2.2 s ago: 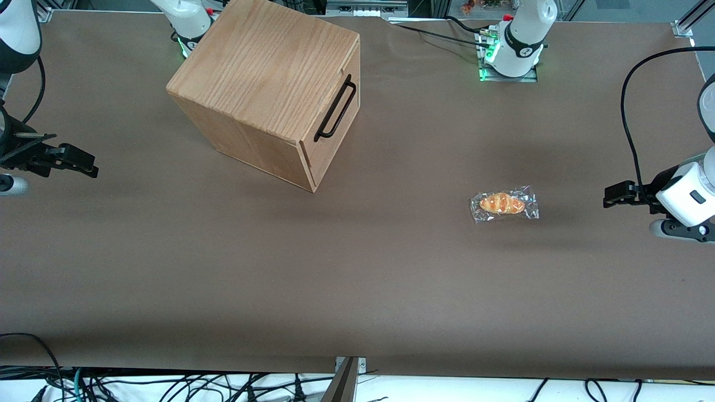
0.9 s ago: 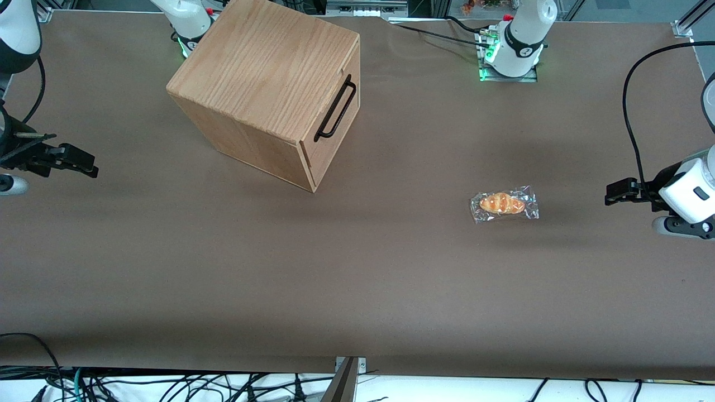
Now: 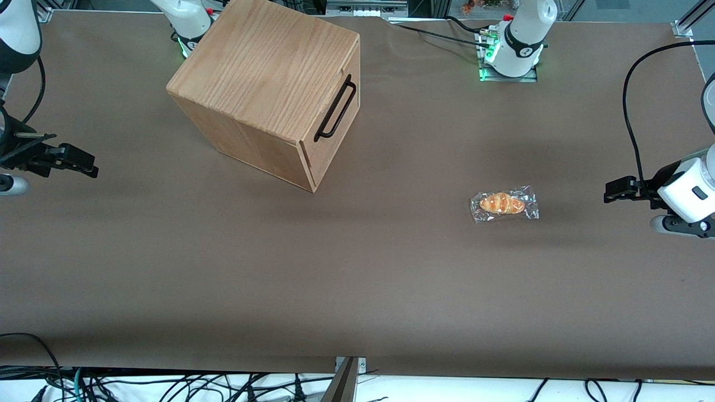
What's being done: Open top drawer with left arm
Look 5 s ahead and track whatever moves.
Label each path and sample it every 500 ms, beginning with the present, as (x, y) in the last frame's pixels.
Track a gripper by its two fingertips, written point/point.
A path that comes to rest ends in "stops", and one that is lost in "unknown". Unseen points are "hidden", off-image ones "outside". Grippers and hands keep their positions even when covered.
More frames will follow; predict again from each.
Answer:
gripper: (608, 199)/(651, 204) (606, 197)/(650, 203) (596, 197)/(638, 203) (534, 189)/(574, 196) (472, 173)/(510, 179) (430, 153)/(469, 161) (399, 138)/(435, 147) (368, 123)/(404, 133) (350, 119)/(384, 131) (345, 117)/(378, 130) (341, 115)/(374, 127)

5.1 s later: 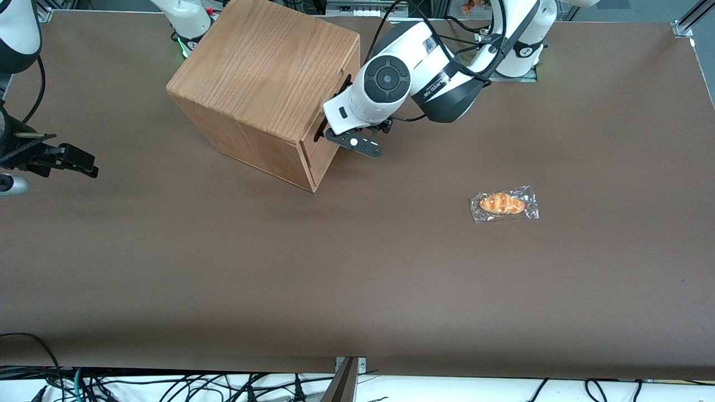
wooden top drawer with black handle: (326, 103) (326, 103) (326, 103) (326, 103) (326, 103) (328, 103) (331, 105) (336, 108) (340, 110) (344, 112) (348, 115)
gripper: (340, 114)/(372, 127) (338, 115)/(369, 127) (335, 112)/(367, 125) (336, 116)/(367, 128) (337, 118)/(367, 131) (338, 120)/(369, 132) (342, 123)/(373, 135) (349, 126)/(380, 138) (357, 133)/(389, 143) (365, 139)/(397, 148) (371, 141)/(403, 149)

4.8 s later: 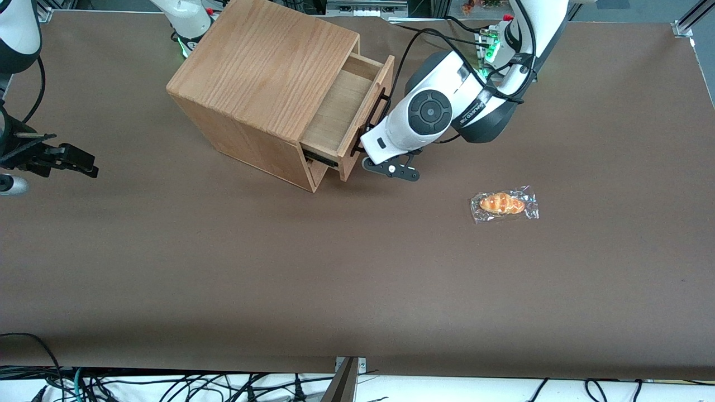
wooden top drawer with black handle: (346, 114) (351, 116) (351, 116) (351, 116) (351, 116) (352, 116) (353, 117) (355, 118) (358, 119) stops
gripper: (369, 140)/(401, 149) (375, 142)/(408, 150) (376, 142)/(409, 150) (377, 140)/(409, 148) (377, 138)/(410, 146) (380, 138)/(412, 146) (380, 137)/(413, 145) (386, 141)/(419, 148) (393, 143)/(426, 150) (397, 146)/(430, 153) (399, 143)/(433, 150)

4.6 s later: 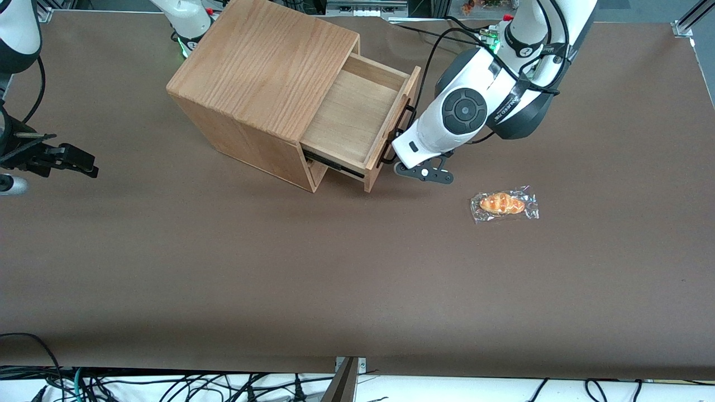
gripper: (397, 145)/(431, 153) (401, 141)/(435, 148) (425, 140)/(460, 144) (463, 156)/(500, 155) (502, 163)/(540, 158) (536, 172)/(575, 164) (581, 175)/(621, 170) (608, 190)/(651, 187) (602, 202)/(644, 200) (602, 196)/(643, 194) (602, 181)/(643, 180)

